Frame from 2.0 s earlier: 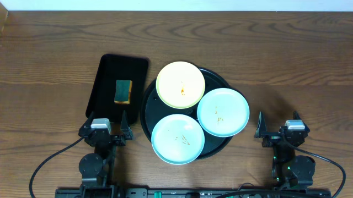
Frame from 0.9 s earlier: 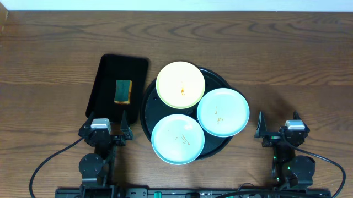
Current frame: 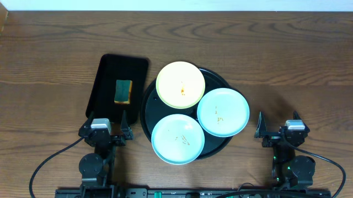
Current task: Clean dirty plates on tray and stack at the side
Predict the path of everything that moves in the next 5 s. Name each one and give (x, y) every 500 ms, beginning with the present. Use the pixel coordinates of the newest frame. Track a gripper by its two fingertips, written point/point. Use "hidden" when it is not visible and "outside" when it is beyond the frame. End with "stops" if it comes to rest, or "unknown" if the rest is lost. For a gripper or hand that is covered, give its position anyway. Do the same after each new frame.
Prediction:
robot's left gripper: (94, 113)/(123, 112) (94, 113)/(123, 112) (95, 115)/(123, 111) (92, 109)/(119, 102) (93, 113)/(121, 107) (92, 113)/(120, 108) (92, 117)/(121, 111) (88, 100)/(118, 94) (92, 82)/(121, 77) (96, 78)/(122, 74) (105, 89)/(126, 86)
robot's right gripper: (262, 112)/(293, 112) (262, 112)/(293, 112) (262, 112)/(293, 112) (262, 112)/(293, 112) (262, 112)/(293, 112) (262, 112)/(293, 112) (263, 112)/(295, 112) (264, 110)/(295, 112) (267, 101)/(299, 104) (256, 97)/(285, 98) (244, 95)/(272, 93)

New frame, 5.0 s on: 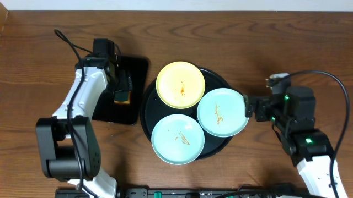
green and orange sponge: (123, 92) (123, 92) (124, 92) (123, 91) (123, 91) (123, 92) (121, 89) (120, 86) (118, 76) (118, 69) (119, 70)
robot's left gripper: (105, 89)/(126, 86) (111, 91)/(131, 89) (123, 94)/(124, 94) (112, 89)/(126, 88) (112, 88)/(127, 87) (115, 92)/(127, 91) (121, 93)/(122, 93) (116, 84)/(117, 84) (114, 77)/(115, 77) (113, 68)/(115, 68) (113, 64)/(114, 64)
robot's right gripper: (244, 95)/(272, 93) (230, 96)/(257, 90) (230, 96)/(257, 90) (230, 96)/(257, 90) (230, 96)/(257, 90) (230, 96)/(257, 90) (232, 97)/(259, 92) (234, 97)/(262, 92) stops

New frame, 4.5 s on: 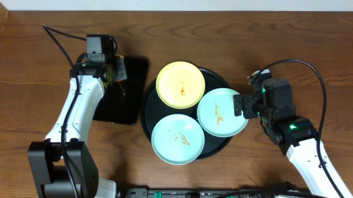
green and orange sponge: (118, 69) (119, 70) (119, 71) (120, 81) (129, 81) (157, 74) (183, 75) (187, 82) (193, 87) (195, 92) (184, 91)
yellow plate: (180, 85) (180, 85) (180, 85) (180, 85) (180, 85) (180, 85) (181, 85) (182, 90) stops
robot's left gripper: (113, 68)/(115, 68) (113, 64)/(114, 64) (113, 65)/(114, 64) (117, 81)/(118, 81) (123, 83)/(124, 83) (158, 73)/(159, 73) (183, 75)/(184, 75) (185, 82)/(186, 82) (192, 85)/(193, 85) (193, 94)/(194, 94) (182, 93)/(183, 92)
robot's right gripper: (234, 96)/(262, 92) (234, 96)/(262, 91) (234, 94)/(262, 90) (226, 86)/(253, 79) (213, 66)/(236, 56) (200, 78)/(213, 72) (201, 78)/(209, 74) (202, 80)/(203, 80) stops

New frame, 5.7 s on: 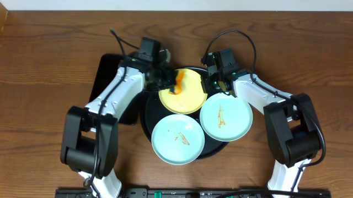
green and orange sponge: (176, 83) (189, 96) (180, 92) (163, 78) (146, 83) (129, 88) (125, 90) stops
yellow plate: (183, 91) (184, 91) (183, 91) (183, 91) (183, 90) (183, 90) (189, 83) (196, 71) (195, 66) (194, 63) (199, 59)
robot's left gripper: (175, 83)/(176, 83) (187, 96)/(188, 96) (173, 91)/(174, 91) (158, 74)/(159, 74) (122, 72)/(124, 72) (121, 86)/(122, 86) (118, 91)/(123, 90) (120, 90)/(121, 90) (115, 92)/(125, 89) (117, 91)/(124, 89) (118, 91)/(123, 90)
robot's right gripper: (204, 81)/(204, 81) (204, 81)/(204, 81) (204, 81)/(204, 81) (202, 83)/(209, 80) (203, 84)/(207, 82) (204, 79)/(204, 79) (211, 66)/(211, 66) (211, 54)/(211, 54) (203, 51)/(203, 51) (205, 49)/(205, 49) (206, 47)/(206, 47)

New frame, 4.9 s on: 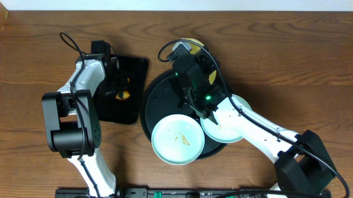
yellow plate: (195, 62) (222, 52) (271, 64) (282, 73) (273, 76) (268, 78) stops
light blue plate: (227, 118) (227, 118) (227, 118) (227, 118) (227, 118) (227, 118) (227, 118) (224, 113) (213, 94) (198, 92) (194, 94)
robot's left gripper: (119, 91)/(122, 90) (117, 91)/(123, 90) (118, 91)/(123, 90) (118, 91)/(123, 90) (118, 91)/(123, 90) (113, 92)/(128, 89) (113, 93)/(127, 89) (112, 93)/(127, 89) (112, 93)/(127, 89) (107, 82)/(125, 78) (117, 96)/(133, 93)
robot's right gripper: (206, 48)/(206, 48) (242, 37)/(242, 37) (304, 59)/(304, 59) (310, 78)/(310, 78) (297, 85)/(297, 85) (269, 86)/(284, 91) (243, 109)/(258, 111) (249, 118)/(249, 118) (240, 93)/(240, 93) (220, 89)/(220, 89) (217, 92)/(217, 92)

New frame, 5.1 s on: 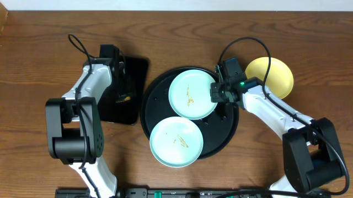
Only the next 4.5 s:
green and orange sponge: (123, 90) (122, 90) (122, 89) (122, 88) (122, 88) (122, 90) (122, 91) (123, 91) (123, 92) (119, 83)
robot's left gripper: (117, 97)/(133, 94) (120, 95)/(121, 95) (110, 92)/(128, 89) (111, 84)/(130, 80) (112, 79)/(127, 77) (119, 79)/(120, 79) (110, 90)/(129, 88) (115, 91)/(128, 89) (121, 91)/(122, 91) (114, 76)/(115, 76)

